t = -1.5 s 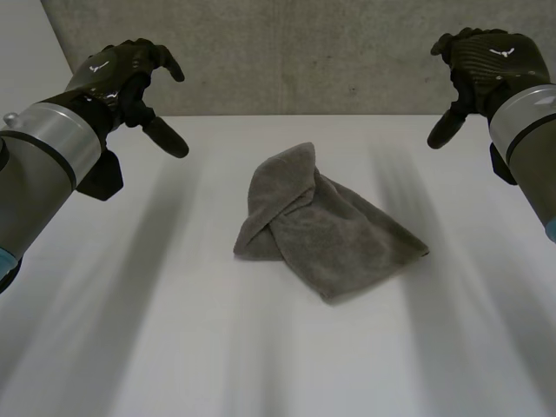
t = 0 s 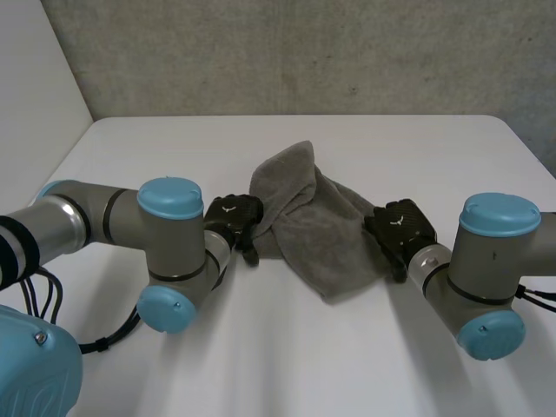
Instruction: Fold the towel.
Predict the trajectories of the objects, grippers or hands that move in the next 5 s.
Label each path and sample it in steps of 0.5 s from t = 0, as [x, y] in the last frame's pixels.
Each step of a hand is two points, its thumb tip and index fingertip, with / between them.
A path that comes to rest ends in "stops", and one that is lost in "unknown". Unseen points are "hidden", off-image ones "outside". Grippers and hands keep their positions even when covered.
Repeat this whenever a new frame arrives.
gray towel: [320, 222] [314, 212] [315, 162] [311, 161] [292, 74] [292, 184] [287, 202] [281, 221] [277, 232] [276, 233] [271, 231]
left hand: [254, 262]/[258, 228] [249, 238]/[252, 216] [197, 130]/[202, 107] [170, 116]/[175, 97] [144, 47]/[147, 30] [147, 153]/[153, 130] [163, 200]/[170, 170] [180, 246]/[186, 209] [183, 261]/[189, 226] [166, 230]/[171, 209] [142, 201]/[146, 186]
right hand: [400, 279]/[370, 231] [395, 247]/[376, 218] [444, 131]/[429, 106] [447, 97]/[434, 76] [429, 36]/[418, 21] [426, 149]/[403, 114] [414, 196]/[387, 153] [402, 244]/[372, 192] [400, 264]/[372, 208] [414, 241]/[394, 190] [412, 229]/[399, 200]

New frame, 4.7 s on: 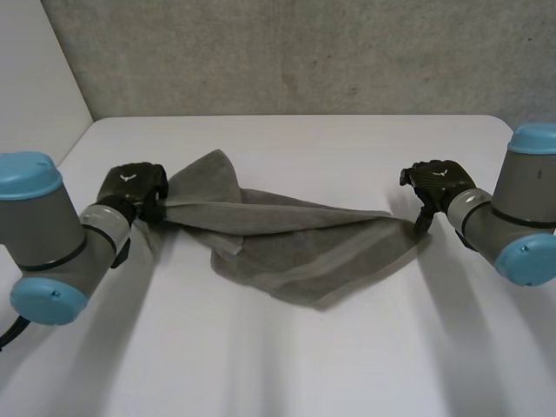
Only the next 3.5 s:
gray towel: [275, 234] [268, 228] [258, 106] [266, 165] [265, 203] [268, 201] [276, 205] [281, 219]
left hand: [159, 218]/[164, 202] [130, 189]/[135, 175] [123, 38]/[122, 19] [139, 157]/[148, 142] [143, 254]/[145, 228] [124, 252]/[126, 227] [106, 231]/[109, 214] [85, 202]/[88, 184]
right hand: [419, 232]/[402, 182] [407, 227]/[396, 211] [417, 0]/[407, 0] [406, 178]/[389, 163] [427, 250]/[406, 226] [445, 249]/[427, 224] [473, 230]/[457, 206] [516, 206]/[493, 179]

